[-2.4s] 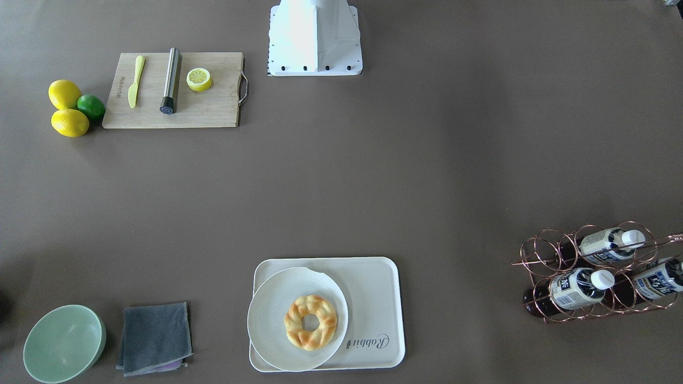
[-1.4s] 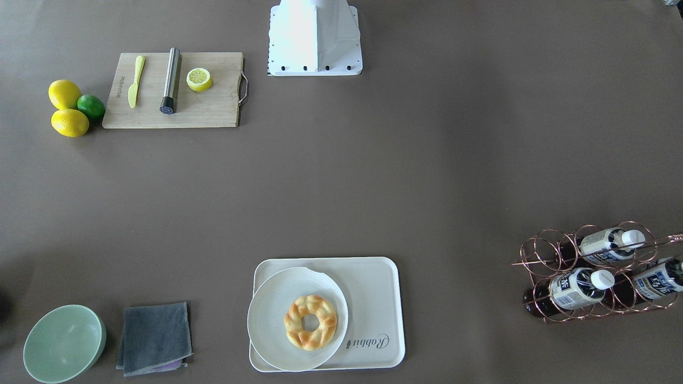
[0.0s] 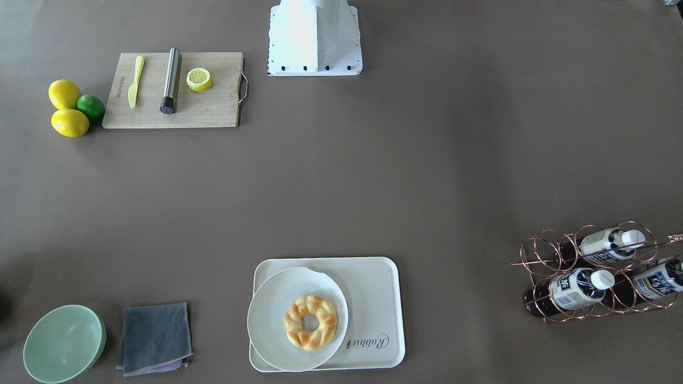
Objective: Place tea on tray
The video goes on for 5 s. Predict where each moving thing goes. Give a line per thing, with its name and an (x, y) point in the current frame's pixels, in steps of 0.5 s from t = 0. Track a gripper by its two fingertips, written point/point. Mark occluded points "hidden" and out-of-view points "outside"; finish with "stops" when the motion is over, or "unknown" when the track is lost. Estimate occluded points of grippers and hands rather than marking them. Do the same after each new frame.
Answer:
robot's left gripper: outside outside outside outside/(676, 141) (678, 169)/(635, 161) (674, 189)/(627, 184) (642, 213)/(596, 209) (638, 234)/(593, 231) (644, 236)/(599, 233) (662, 239)/(616, 236) (658, 245)/(621, 243)

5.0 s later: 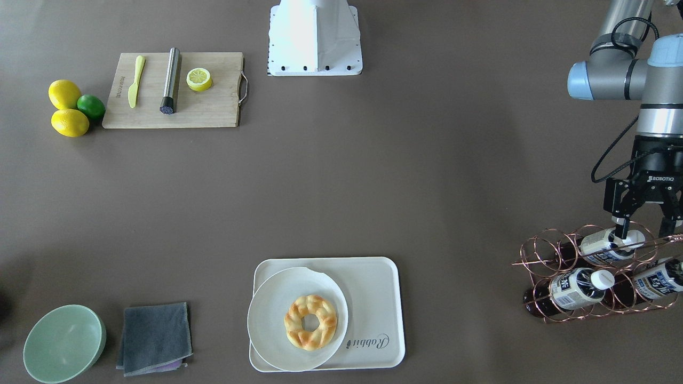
tea bottle with white cap: (602, 246) (602, 246) (602, 246) (602, 246) (604, 246) (607, 245) (610, 244) (635, 233) (559, 208) (471, 181) (382, 154)
robot's left gripper: (658, 245)/(621, 243) (654, 246)/(617, 244) (650, 247)/(616, 244) (641, 245)/(611, 243) (633, 244)/(613, 242) (637, 242)/(619, 241) outside/(666, 236) outside/(679, 196) outside/(672, 162) (578, 152)/(558, 144) (394, 140)/(378, 130)

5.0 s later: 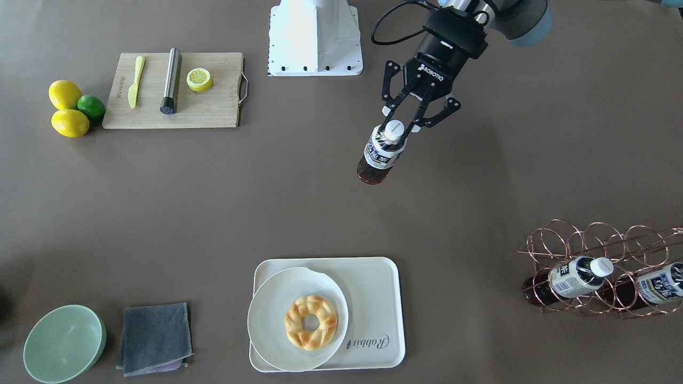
tea bottle with white cap: (381, 154) (359, 152) (336, 150) (321, 148) (319, 148) stops
robot's left gripper: (393, 140)/(377, 130) (335, 127)/(321, 118) (327, 132)/(313, 123) (328, 133)/(314, 125) (338, 135)/(311, 121) (333, 118)/(296, 94) (334, 107)/(298, 78) (431, 157)/(393, 130) (591, 156)/(555, 135) (680, 147)/(641, 133) outside
robot's right gripper: outside outside outside outside outside outside outside outside outside outside (4, 137)/outside

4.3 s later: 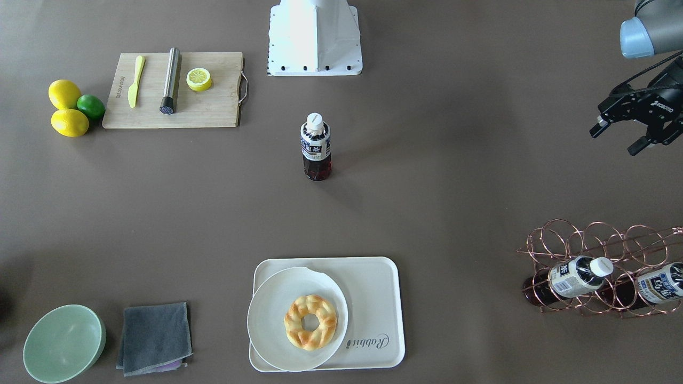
robot's left gripper: (655, 151)/(618, 136) outside/(676, 121) outside stops
robot's right gripper: outside outside (76, 143)/(31, 170) (194, 116)/(160, 153) (278, 84)/(252, 122) (322, 71)/(296, 104) (328, 81)/(300, 111) (324, 93)/(294, 122) (333, 101)/(302, 129) (334, 106)/(304, 133) (332, 110)/(305, 134)

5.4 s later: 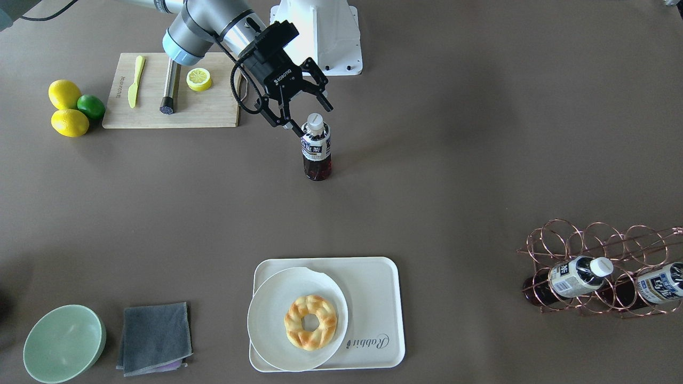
tea bottle with white cap: (316, 148) (318, 147) (320, 146) (329, 160) (342, 185) (362, 224) (380, 270) (377, 290) stops
robot's right gripper: (331, 112)/(305, 135) (330, 115)/(310, 133) (332, 116)/(321, 127) (345, 120)/(332, 131) (365, 175)/(348, 185) (397, 242)/(380, 251) (401, 276)/(384, 284) (395, 284)/(378, 292) (413, 272)/(372, 291) (425, 262)/(370, 289) (316, 225)/(262, 251)

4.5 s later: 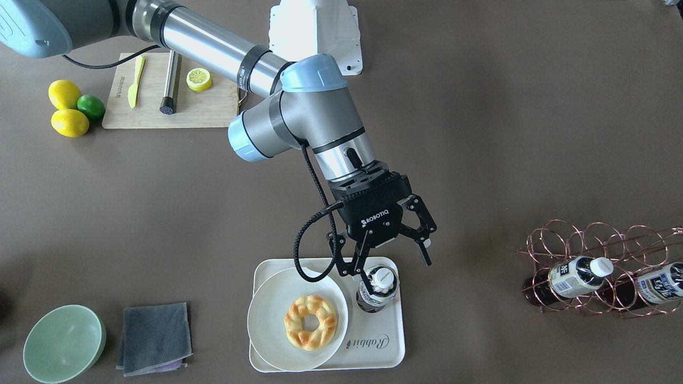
robot's right gripper: (424, 263)/(371, 290) (325, 226)/(270, 253) (101, 213)/(51, 227) outside outside outside outside outside stops

